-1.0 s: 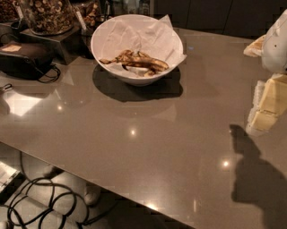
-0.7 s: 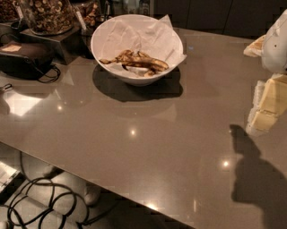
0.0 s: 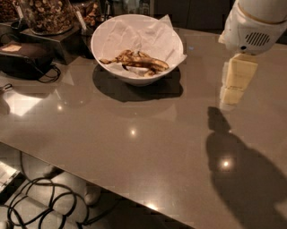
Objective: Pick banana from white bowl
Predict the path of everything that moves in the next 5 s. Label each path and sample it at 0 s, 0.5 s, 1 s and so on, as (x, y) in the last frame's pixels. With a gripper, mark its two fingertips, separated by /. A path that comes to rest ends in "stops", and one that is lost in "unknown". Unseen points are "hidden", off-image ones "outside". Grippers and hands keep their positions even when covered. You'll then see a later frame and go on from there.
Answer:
robot gripper: (226, 109)/(223, 103) (216, 102)/(212, 96) (179, 75)/(177, 70) (171, 71)/(169, 65) (157, 64)/(157, 57) (148, 61)/(147, 53) (143, 60)/(142, 51) (141, 63)/(140, 53) (139, 66)/(139, 55) (137, 70)/(137, 58) (135, 72)/(136, 61)

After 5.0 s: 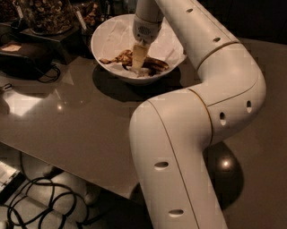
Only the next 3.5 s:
overripe brown banana: (137, 62) (137, 62) (141, 62) (143, 58) (145, 55) (146, 56) (143, 67) (146, 77)
robot gripper: (135, 72)/(136, 61) (138, 68)/(139, 62) (142, 67)/(143, 61) (144, 63)/(144, 57) (146, 59)/(146, 54) (147, 60)/(147, 54) (145, 70)/(145, 64) (148, 81)/(148, 74)

